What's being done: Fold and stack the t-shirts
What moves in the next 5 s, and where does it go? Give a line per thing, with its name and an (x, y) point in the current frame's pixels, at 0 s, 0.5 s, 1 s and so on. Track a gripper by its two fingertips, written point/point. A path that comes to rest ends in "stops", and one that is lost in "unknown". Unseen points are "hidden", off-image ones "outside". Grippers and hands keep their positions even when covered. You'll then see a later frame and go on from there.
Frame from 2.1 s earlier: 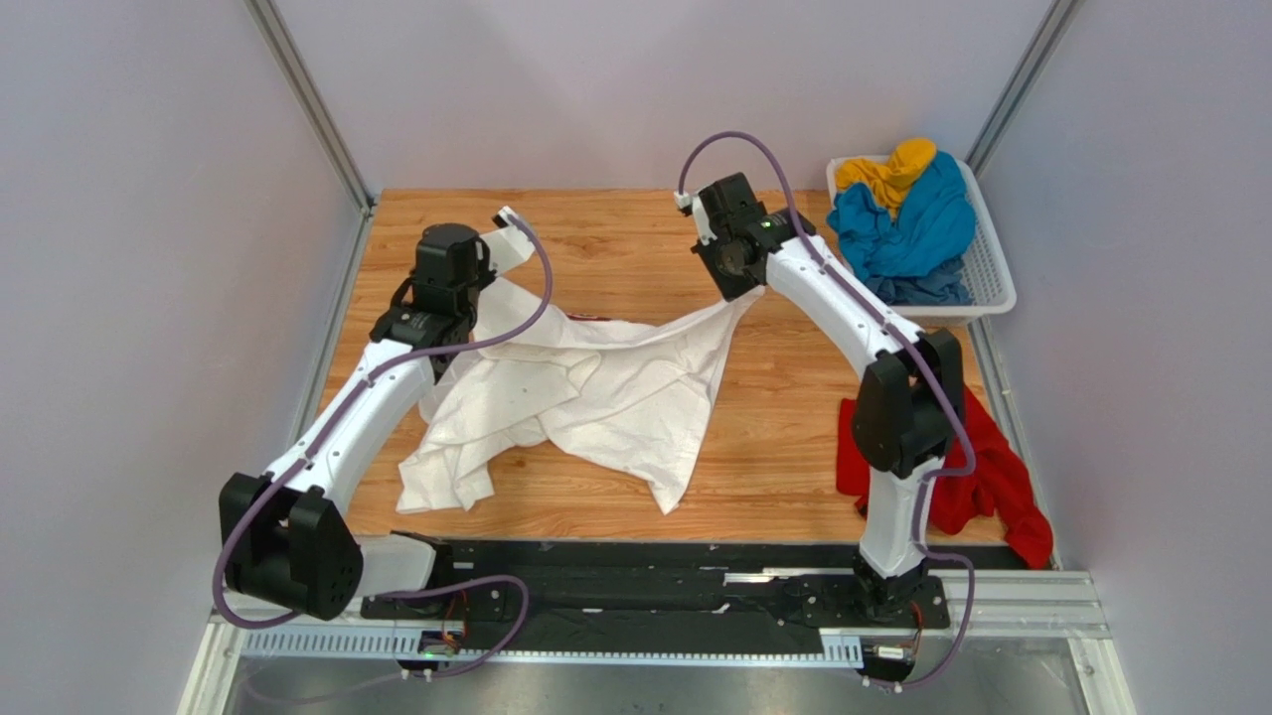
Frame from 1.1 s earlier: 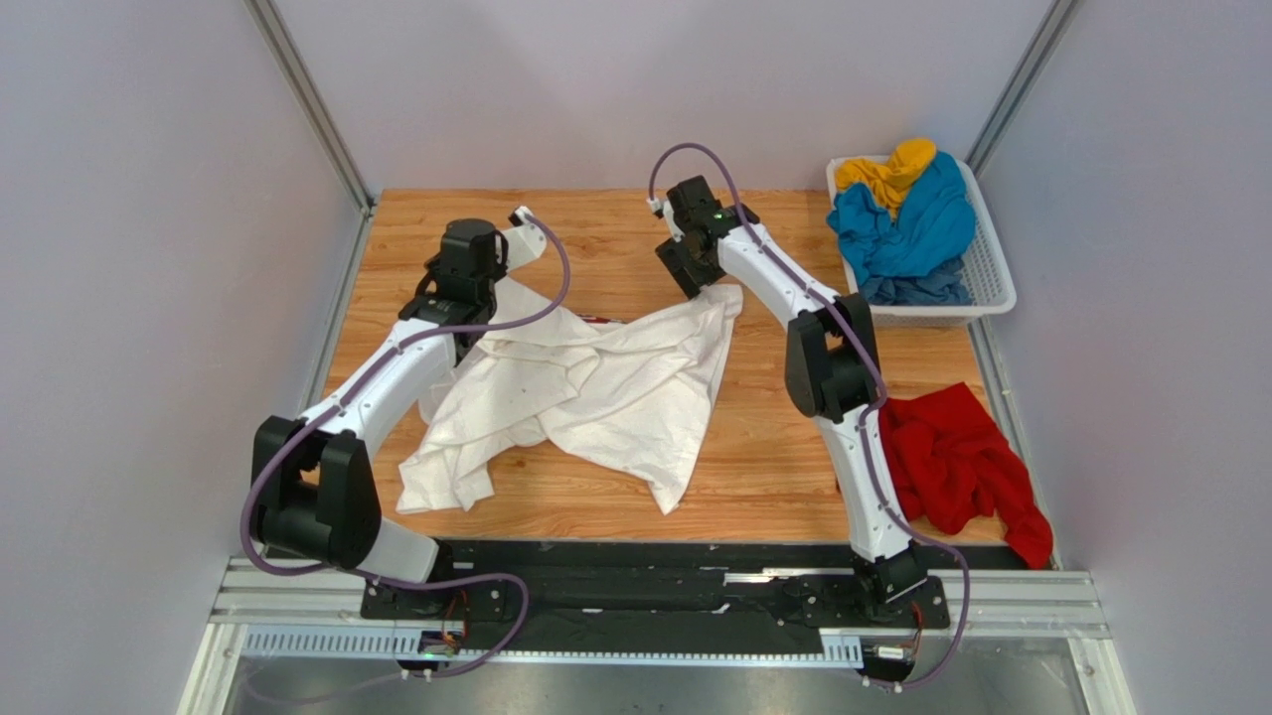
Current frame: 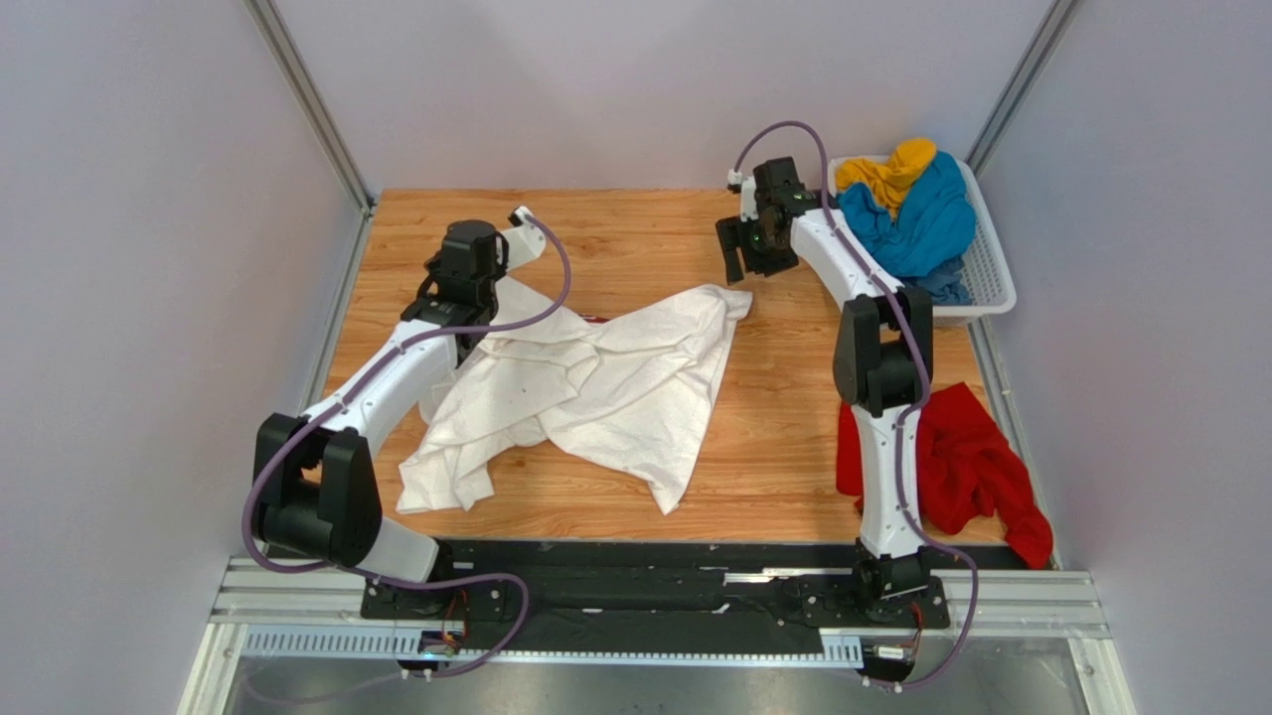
white Coca-Cola t-shirt: (576, 391) (576, 391) (576, 391) (576, 391) (576, 391) (587, 382) (638, 335) (666, 293) (669, 335) (680, 332) (655, 231)
white mesh laundry bag with pink trim: hidden hidden hidden hidden hidden hidden (521, 373) (570, 361) (582, 364) hidden (586, 360)
robot's left gripper: (444, 255)/(444, 255) (445, 261)/(445, 261) (445, 263)/(445, 263) (444, 264)/(444, 264) (443, 266)/(443, 266) (448, 271)/(448, 271) (459, 220)/(459, 220) (411, 145)/(411, 145) (291, 227)/(291, 227) (289, 234)/(289, 234) outside
robot's right gripper: (733, 282)/(766, 274) (733, 285)/(766, 278) (731, 293)/(762, 287) (730, 303)/(758, 298) (735, 303)/(749, 301) (745, 306)/(745, 306) (817, 186)/(817, 186) (880, 145)/(880, 145) (975, 193)/(975, 193) (978, 210)/(978, 210) (970, 84)/(970, 84)

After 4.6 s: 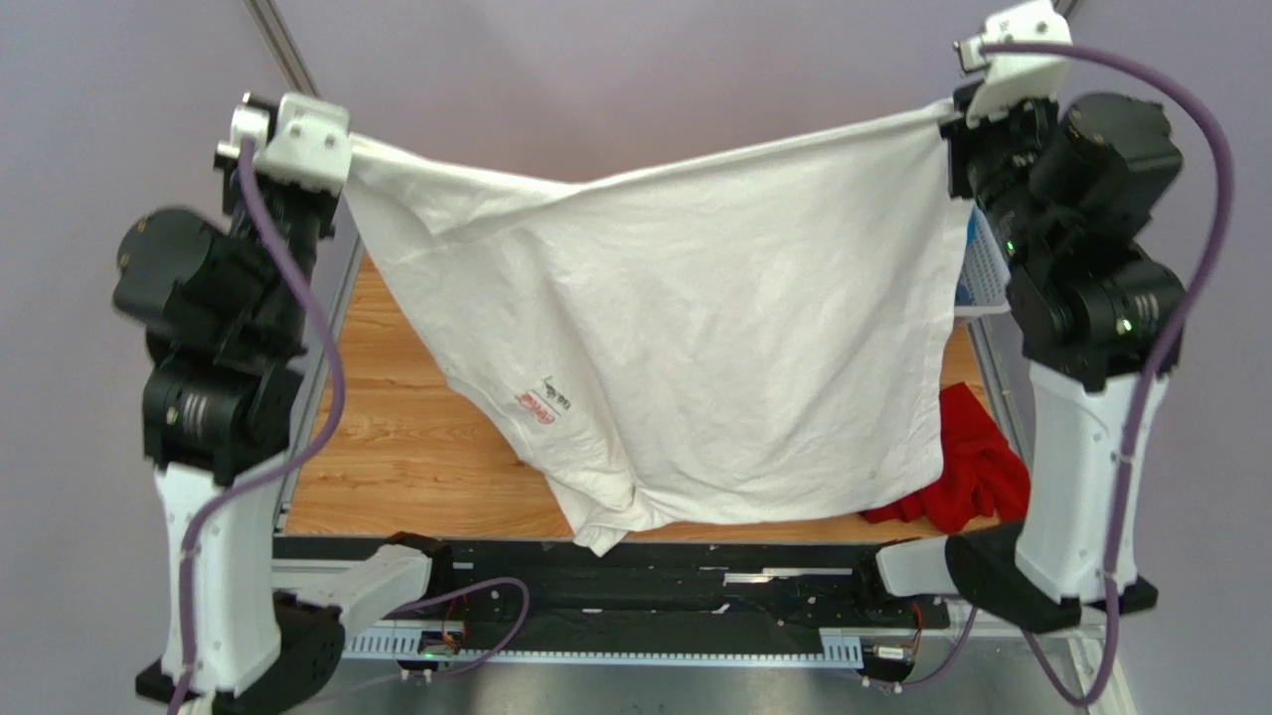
white Coca-Cola t-shirt: (684, 324) (644, 196) (620, 285) (626, 286) (643, 167) (630, 148) (665, 184) (778, 226) (838, 272) (833, 328) (824, 355)
white mesh laundry bag with pink trim: hidden (586, 360) hidden hidden (584, 336) stops
robot's left gripper: (297, 122)/(297, 122) outside (71, 184)/(71, 184) (149, 49)/(149, 49) outside outside outside (417, 144)/(417, 144) (516, 219)/(516, 219) (579, 311)/(579, 311) (597, 292)/(607, 312)
robot's right gripper: (971, 114)/(971, 114) (994, 93)/(994, 93) (1046, 129)/(1046, 129) (1015, 111)/(1015, 111) (979, 41)/(979, 41) (998, 43)/(998, 43) (1033, 53)/(1033, 53) (1116, 86)/(1116, 86) (1125, 128)/(1125, 128) (1004, 220)/(1004, 220) (965, 252)/(965, 252)

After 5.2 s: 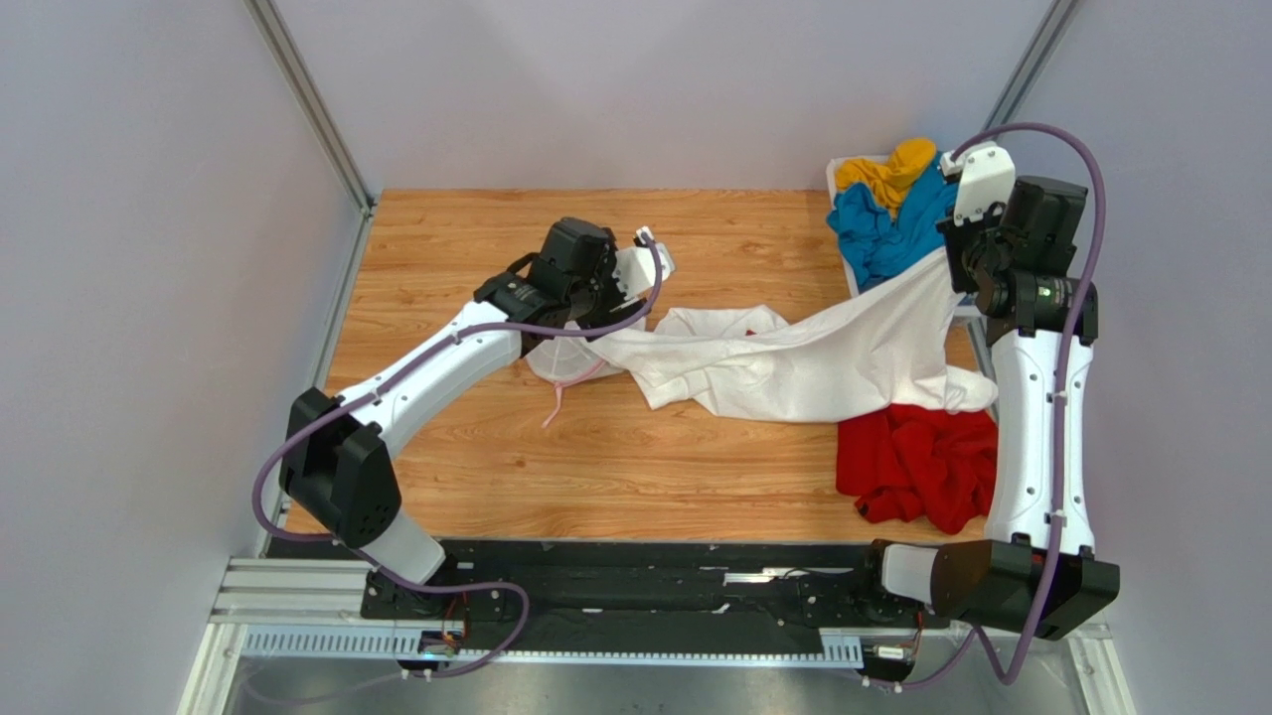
white mesh laundry bag with pink trim: (584, 334) (584, 334) (584, 334) (564, 363) (529, 397) (446, 428) (388, 432) (384, 432) (385, 433) (371, 428) (346, 428)
robot's left gripper: (591, 271)/(613, 314) (575, 247)/(599, 287) (586, 260)/(605, 297) (568, 310)/(578, 340) (487, 345)/(497, 368) (395, 379)/(409, 401) (296, 408)/(315, 427) (264, 385)/(291, 406) (364, 411)/(394, 437) (358, 427)/(384, 446) (303, 430)/(329, 448)
robot's right gripper: (963, 255)/(963, 255) (948, 279)/(948, 279) (943, 293)/(943, 293) (946, 290)/(946, 290) (945, 289)/(945, 289) (942, 288)/(942, 288) (936, 287)/(936, 287) (928, 293)/(928, 293) stops

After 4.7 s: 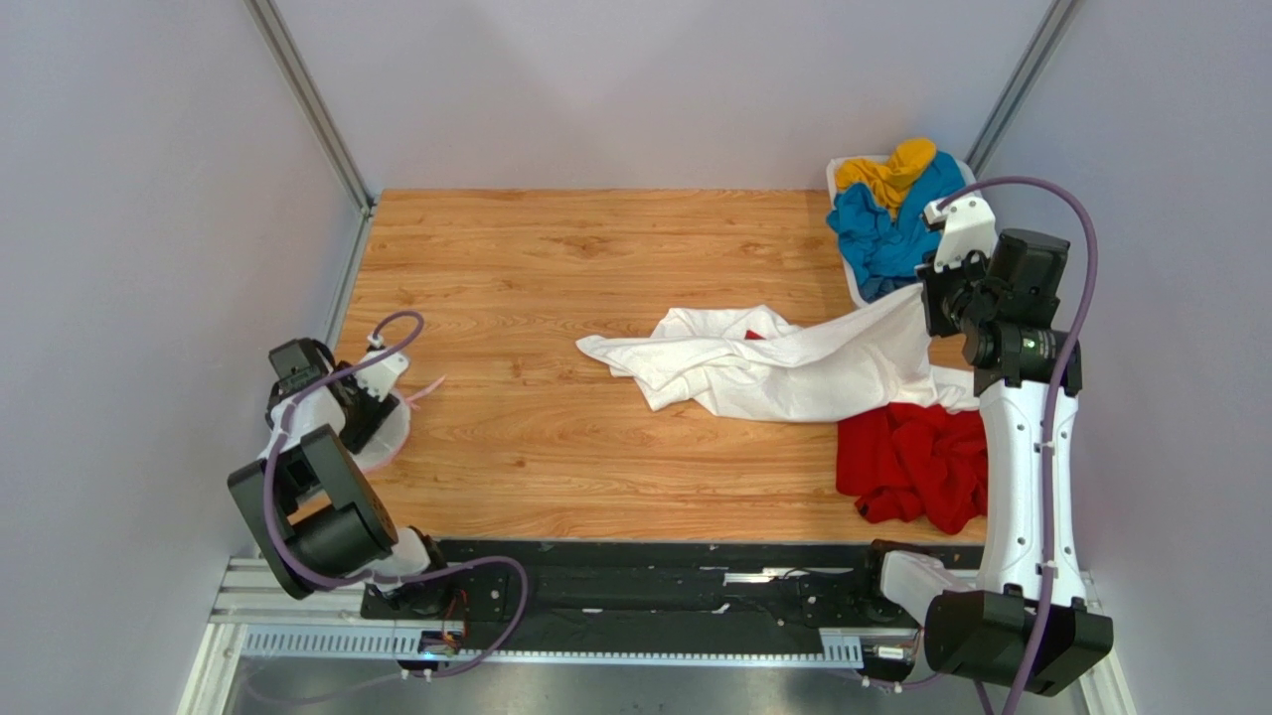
white mesh laundry bag with pink trim: (356, 421) (341, 432) (331, 440) stops
robot's left gripper: (338, 421)/(365, 440) (295, 442)/(322, 460) (316, 452)/(347, 475) (413, 373)/(441, 403) (536, 315)/(552, 341) (554, 305)/(569, 326) (572, 310)/(588, 334) (575, 329)/(590, 352) (580, 329)/(595, 352) (587, 334)/(601, 355) (589, 350)/(594, 359)
robot's right gripper: (926, 296)/(926, 296) (922, 301)/(922, 301) (912, 312)/(912, 312) (903, 312)/(903, 312) (893, 311)/(893, 311) (892, 311)/(892, 311) (889, 318)/(889, 318) (888, 325)/(888, 325) stops

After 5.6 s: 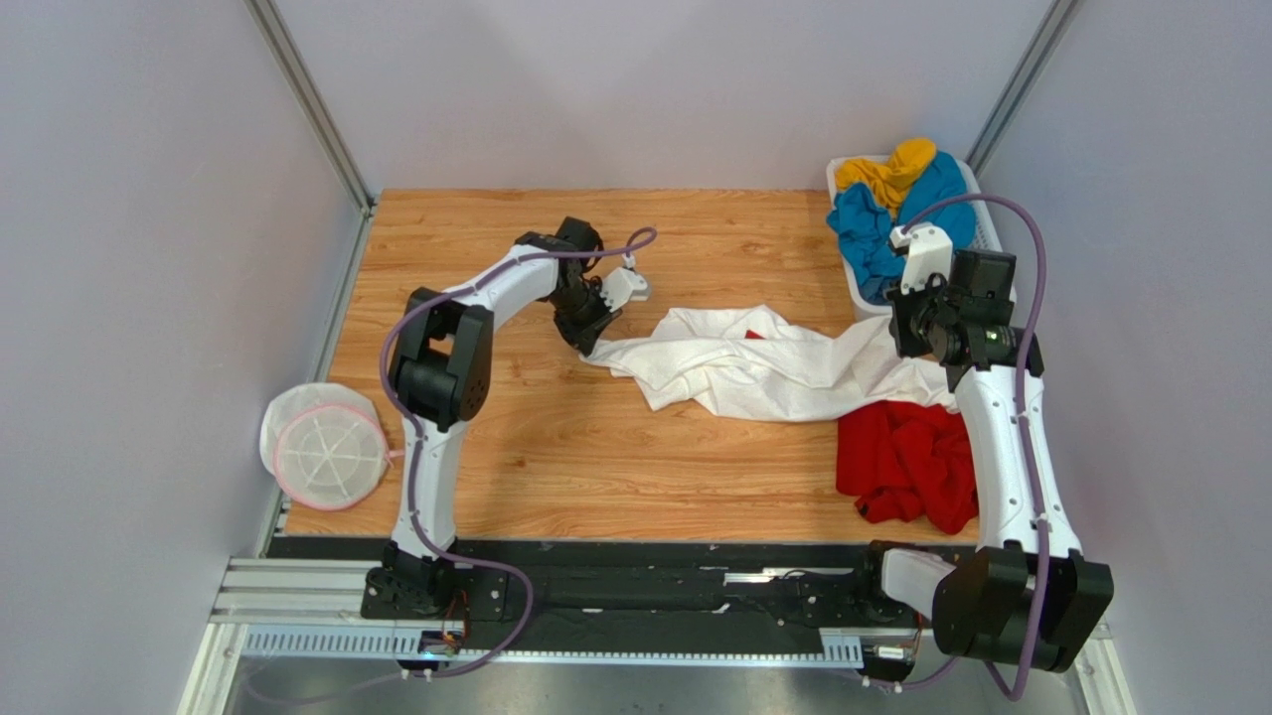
white Coca-Cola t-shirt: (787, 369) (792, 335) (738, 281) (678, 303) (671, 284) (687, 170) (668, 142) (657, 285) (668, 362) (671, 386) (672, 393)
robot's left gripper: (592, 356)/(592, 356) (549, 256)/(549, 256) (455, 130)/(455, 130) (272, 200)/(272, 200) (227, 97)/(227, 97) outside outside (386, 296)/(386, 296) (435, 436)/(435, 436) (434, 449)/(437, 454) (417, 432)/(437, 469)
robot's right gripper: (893, 328)/(893, 328) (930, 232)/(930, 232) (975, 157)/(975, 157) (1015, 220)/(1015, 220) (1058, 187)/(1058, 187) (1030, 70)/(1030, 70) (1024, 88)/(1024, 88) (930, 311)/(930, 311) (898, 410)/(898, 410) (892, 450)/(892, 450) (871, 474)/(909, 440)

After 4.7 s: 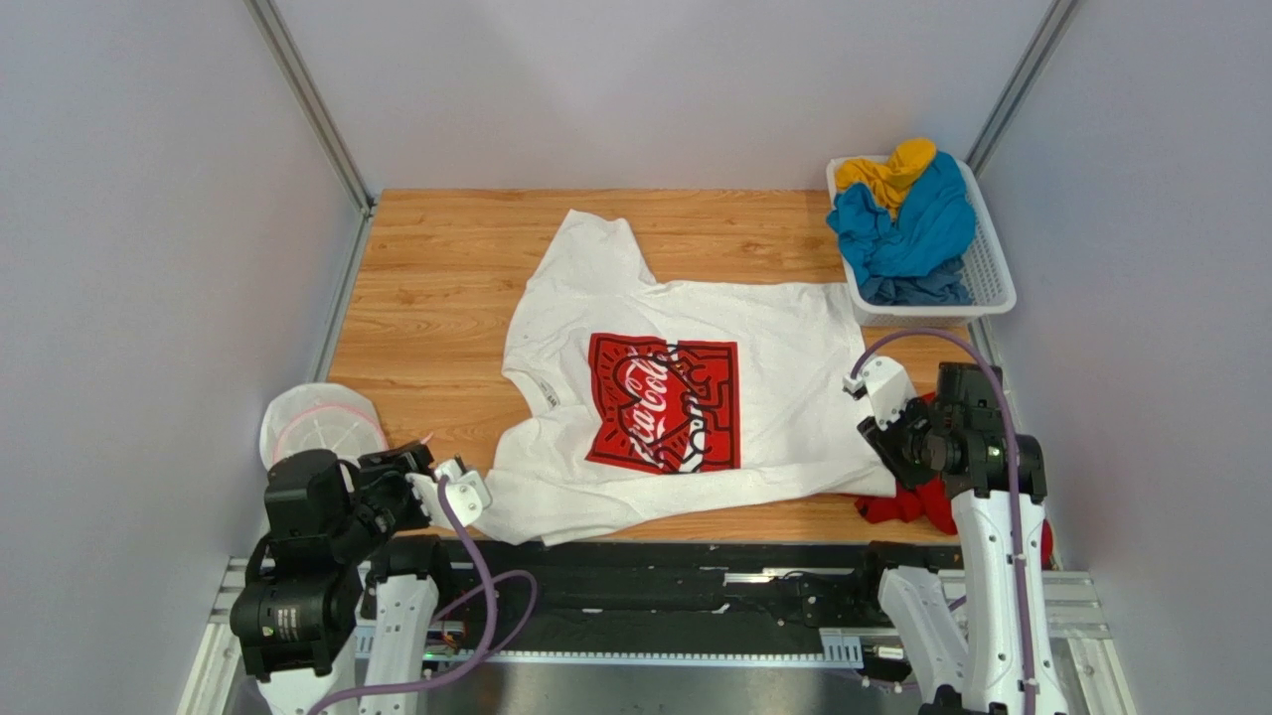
white Coca-Cola t-shirt: (672, 393) (672, 393) (672, 393) (672, 393) (672, 393) (669, 392) (645, 378) (625, 363) stops
robot's left gripper: (420, 443)/(433, 468) (425, 364)/(456, 408) (494, 258)/(527, 290) (520, 244)/(548, 277) (540, 250)/(560, 287) (527, 237)/(543, 274) (502, 225)/(518, 262) (483, 213)/(498, 249) (477, 214)/(492, 250) stops
robot's right gripper: (885, 463)/(899, 450) (868, 436)/(912, 406) (813, 311)/(855, 285) (796, 302)/(835, 277) (797, 308)/(835, 284) (802, 307)/(841, 281) (806, 308)/(843, 282) (805, 294)/(842, 270) (775, 255)/(809, 233) stops

